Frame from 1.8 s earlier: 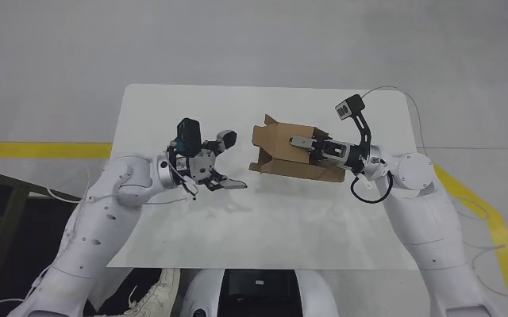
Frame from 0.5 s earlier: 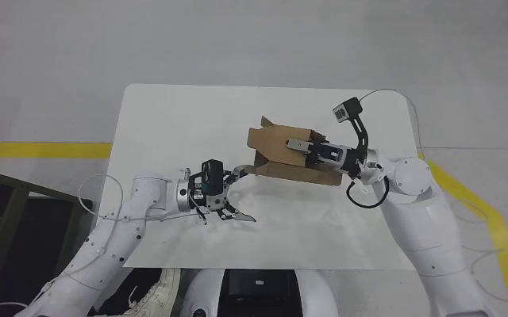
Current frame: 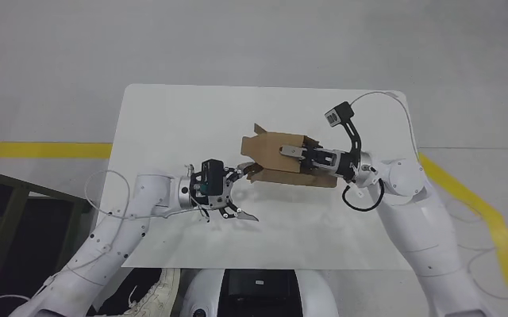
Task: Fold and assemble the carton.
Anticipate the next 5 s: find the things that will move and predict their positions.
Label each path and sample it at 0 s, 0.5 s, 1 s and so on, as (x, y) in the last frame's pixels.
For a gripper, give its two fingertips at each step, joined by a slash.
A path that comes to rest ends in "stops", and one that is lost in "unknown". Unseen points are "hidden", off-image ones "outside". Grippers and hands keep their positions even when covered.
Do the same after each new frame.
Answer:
brown cardboard carton: (283, 158) (278, 161) (276, 162) (275, 163) stops
robot's left gripper: (256, 163)/(257, 222) (258, 162)/(259, 222) (259, 160)/(260, 220) (257, 156)/(259, 217) (257, 158)/(259, 212) (260, 168)/(261, 194) (255, 165)/(256, 189) (251, 159)/(252, 181) (255, 159)/(255, 182) (255, 163)/(255, 181) (260, 167)/(261, 180)
robot's right gripper: (280, 149)/(280, 149) (273, 156)/(273, 156) (271, 159)/(271, 159) (272, 160)/(271, 160) stops

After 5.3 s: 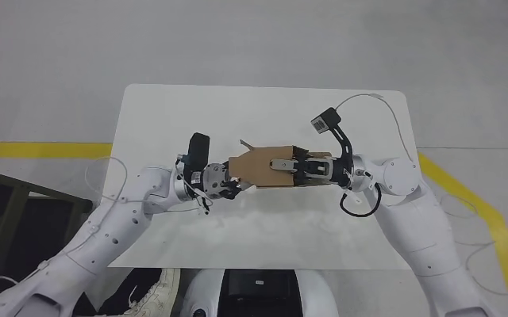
brown cardboard carton: (274, 166) (275, 166) (270, 174) (267, 177) (268, 174) (268, 173) (268, 172) (272, 169) (276, 166) (276, 166) (272, 168)
robot's left gripper: (262, 169)/(263, 180) (250, 158)/(251, 169) (231, 141)/(233, 146) (241, 141)/(241, 141) (242, 153)/(242, 153) (251, 167)/(251, 168) (256, 168)/(256, 169) (244, 159)/(244, 159) (219, 142)/(220, 143) (226, 132)/(236, 174) (227, 126)/(245, 175)
robot's right gripper: (270, 164)/(270, 164) (271, 162)/(271, 162) (266, 173)/(266, 173) (262, 176)/(262, 176) (265, 168)/(265, 168) (265, 168)/(265, 168) (265, 169)/(264, 169) (268, 165)/(268, 166) (272, 163)/(272, 163) (271, 163)/(271, 163) (268, 165)/(268, 165)

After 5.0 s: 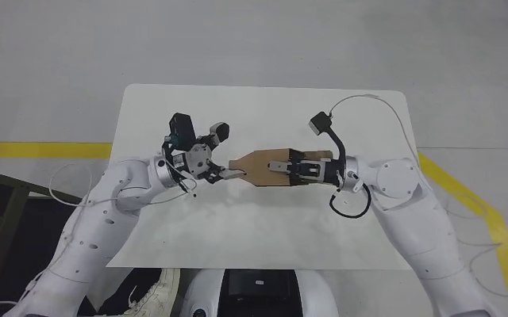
robot's left gripper: (227, 126)/(245, 175) (220, 123)/(237, 168) (221, 126)/(236, 166) (227, 130)/(237, 168) (224, 126)/(235, 164) (229, 129)/(237, 167) (235, 134)/(243, 172) (239, 136)/(246, 176) (240, 135)/(247, 175) (240, 135)/(247, 175) (235, 133)/(242, 172)
robot's right gripper: (268, 165)/(268, 165) (267, 165)/(267, 165) (266, 164)/(266, 164) (264, 167)/(264, 167) (262, 168)/(262, 168) (262, 168)/(262, 168) (261, 169)/(261, 169) stops

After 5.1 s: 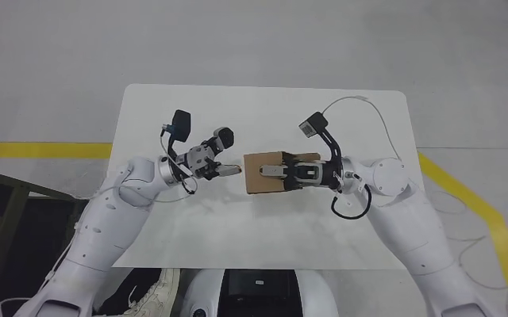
brown cardboard carton: (268, 173) (270, 178) (262, 186) (260, 189) stops
robot's left gripper: (232, 132)/(240, 171) (225, 140)/(237, 186) (224, 151)/(234, 201) (225, 157)/(235, 207) (229, 163)/(239, 211) (246, 163)/(253, 210) (250, 163)/(256, 210) stops
robot's right gripper: (260, 170)/(260, 170) (262, 175)/(262, 175) (254, 181)/(254, 181) (250, 179)/(254, 186) (263, 173)/(268, 184) (280, 182)/(285, 189) (275, 201)/(283, 208) (277, 199)/(285, 207) (276, 191)/(280, 200) (271, 184)/(270, 195) (264, 180)/(262, 191)

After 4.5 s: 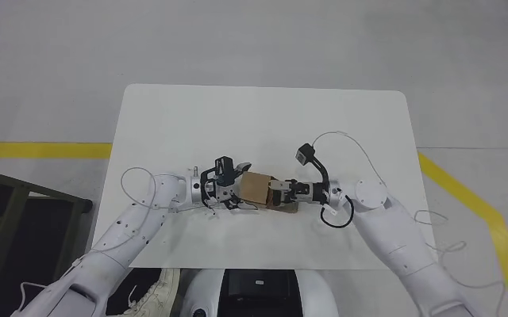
brown cardboard carton: (260, 190) (260, 191) (259, 191) (257, 190) (258, 189) (258, 189) (257, 188) (257, 189) (256, 189) (252, 188) (247, 187)
robot's left gripper: (250, 163)/(256, 210) (251, 164)/(256, 211) (250, 165)/(256, 212) (247, 164)/(254, 210) (246, 164)/(254, 210) (246, 163)/(254, 210) (247, 163)/(254, 209) (247, 163)/(254, 209) (246, 164)/(254, 210) (242, 162)/(251, 207) (231, 163)/(239, 208)
robot's right gripper: (271, 184)/(270, 195) (264, 180)/(262, 191) (263, 177)/(261, 188) (265, 179)/(262, 190) (285, 167)/(286, 178) (276, 180)/(274, 183) (273, 181)/(271, 187) (269, 175)/(265, 184) (261, 178)/(259, 188) (261, 175)/(257, 187) (257, 173)/(254, 186)

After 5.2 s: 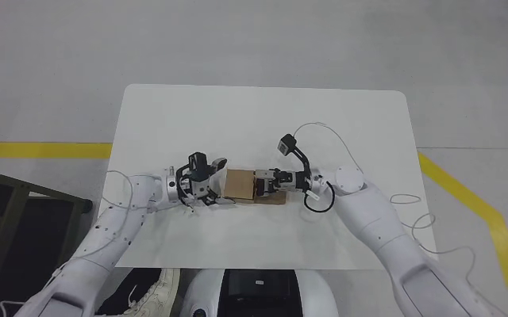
robot's left gripper: (226, 159)/(234, 204) (236, 163)/(240, 208) (238, 166)/(243, 211) (240, 167)/(245, 213) (238, 166)/(244, 212) (238, 167)/(244, 212) (238, 167)/(245, 212) (239, 167)/(245, 212) (239, 167)/(245, 212) (236, 168)/(243, 213) (232, 167)/(239, 212)
robot's right gripper: (256, 173)/(253, 186) (253, 173)/(251, 186) (252, 175)/(249, 189) (253, 173)/(251, 187) (269, 165)/(275, 175) (281, 181)/(290, 188) (283, 183)/(289, 191) (278, 177)/(280, 188) (276, 174)/(281, 184) (274, 176)/(276, 189) (280, 168)/(277, 180)

